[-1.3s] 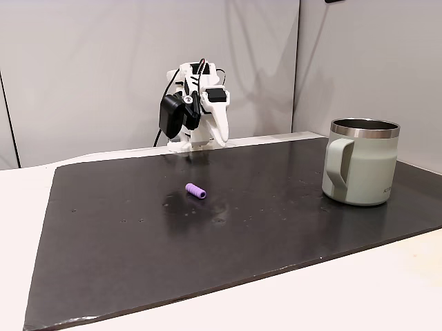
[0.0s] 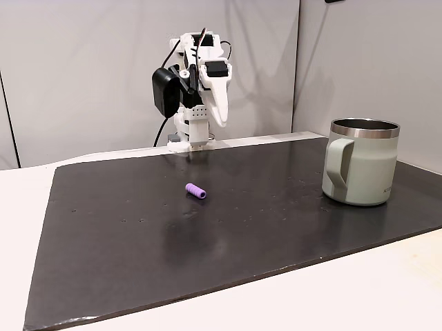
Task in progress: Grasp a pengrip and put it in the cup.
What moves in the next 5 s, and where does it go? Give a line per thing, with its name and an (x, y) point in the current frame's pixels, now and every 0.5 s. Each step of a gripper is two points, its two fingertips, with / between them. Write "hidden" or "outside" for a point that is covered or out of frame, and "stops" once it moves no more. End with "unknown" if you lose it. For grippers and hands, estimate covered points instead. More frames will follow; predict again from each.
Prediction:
purple pen grip: (195, 191) (195, 191) (195, 191) (195, 191) (195, 191) (196, 191) (196, 191) (196, 191) (197, 190) (197, 184) (209, 140)
white robot gripper: (224, 121)/(223, 126) (190, 132)/(193, 136) (204, 141)/(209, 143) (193, 155)/(204, 153) (181, 168)/(200, 163) (179, 178)/(199, 171) (184, 186)/(200, 178) (189, 193)/(201, 185) (191, 193)/(199, 187) (191, 187)/(198, 182) (202, 143)/(208, 140)

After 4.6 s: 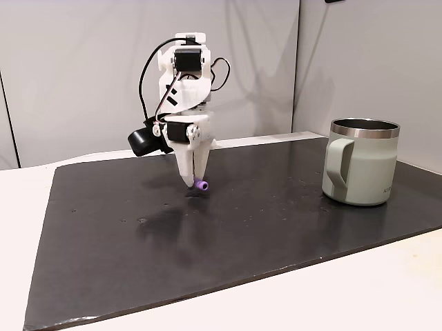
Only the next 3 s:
purple pen grip: (197, 183) (212, 130) (246, 106) (295, 102) (343, 98) hidden hidden
white robot gripper: (191, 186)/(198, 181) (205, 132)/(211, 129) (241, 108)/(243, 107) (291, 103)/(289, 105) (341, 98)/(335, 103) (365, 95)/(354, 104) (372, 92)/(355, 106)

